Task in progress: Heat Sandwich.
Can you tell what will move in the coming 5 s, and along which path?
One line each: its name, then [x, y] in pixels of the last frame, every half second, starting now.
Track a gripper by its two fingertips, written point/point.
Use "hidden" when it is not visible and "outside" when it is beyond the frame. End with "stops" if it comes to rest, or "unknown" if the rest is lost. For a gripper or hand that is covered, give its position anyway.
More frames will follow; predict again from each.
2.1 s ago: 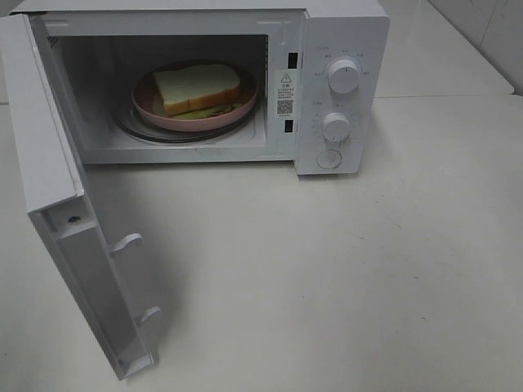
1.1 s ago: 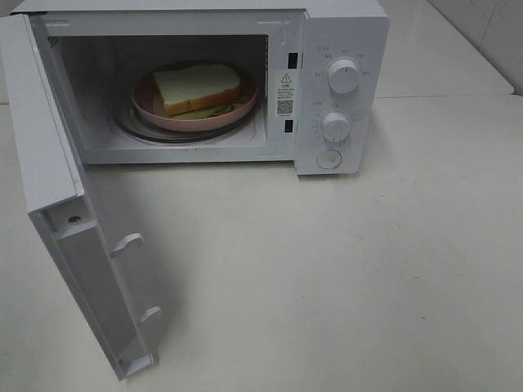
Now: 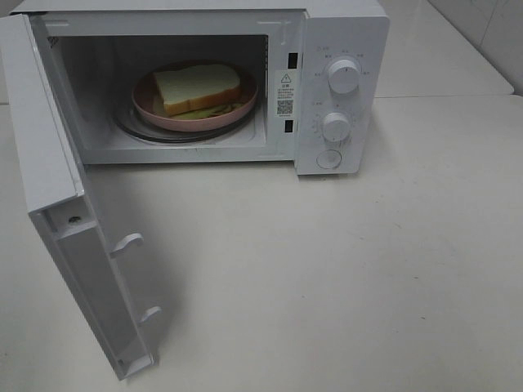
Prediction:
white microwave door: [74, 189] [74, 189] [74, 189] [74, 189] [74, 189] [74, 189] [74, 189] [85, 182] [141, 143] [163, 111] [166, 99]
left gripper: outside outside outside outside outside outside outside [25, 124]/[29, 132] [91, 100]/[95, 107] [142, 92]/[147, 99] [174, 91]/[178, 99]

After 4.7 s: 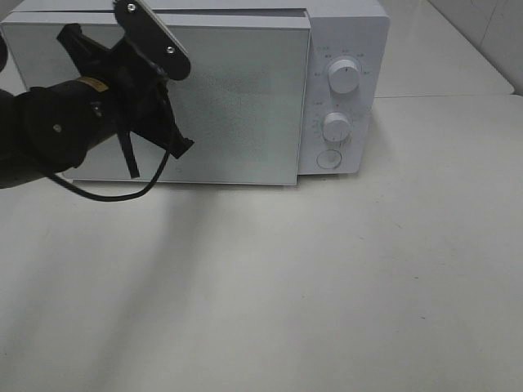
left gripper: [156, 89]/[161, 96] [186, 92]/[189, 100] [204, 94]/[206, 102] [194, 92]/[197, 100] [188, 95]/[194, 103] [212, 113]/[219, 119] [79, 88]/[86, 97] [0, 73]/[7, 83] outside outside outside

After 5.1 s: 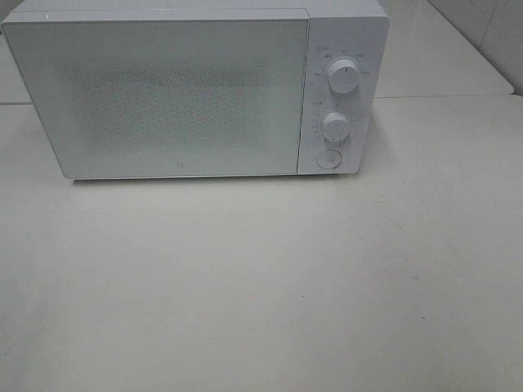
right gripper: outside outside outside outside outside outside [510, 47]/[521, 34] [399, 100]/[448, 81] [325, 134]/[380, 116] [314, 136]/[364, 124] [313, 133]/[360, 125]

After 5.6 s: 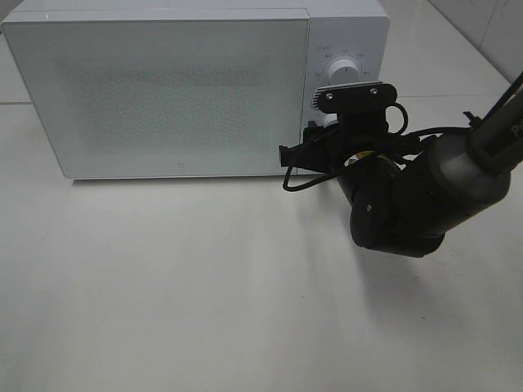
right gripper: [313, 129]/[355, 127] [321, 133]/[349, 122] [329, 137]/[343, 117] [334, 140]/[338, 114] [331, 139]/[341, 114] [332, 143]/[342, 112] [306, 163]/[311, 103] [299, 152]/[312, 98] [305, 142]/[325, 101] [340, 167]/[355, 132] [459, 175]/[475, 153]

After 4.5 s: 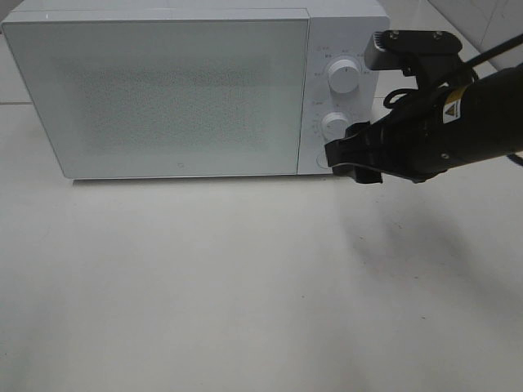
right gripper: [340, 167]/[355, 132] [459, 175]/[475, 153] outside outside outside outside outside outside outside [423, 80]/[431, 67] [359, 134]/[365, 126]

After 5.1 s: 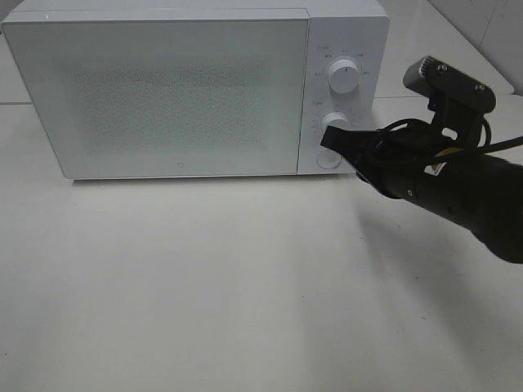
white microwave door: [167, 96] [167, 96] [167, 96] [167, 96] [167, 96] [167, 96] [167, 96] [145, 144] [85, 185] [76, 188] [74, 189]
right gripper: [343, 147]/[348, 141] [328, 162]/[333, 156] [326, 162]/[331, 157] stops

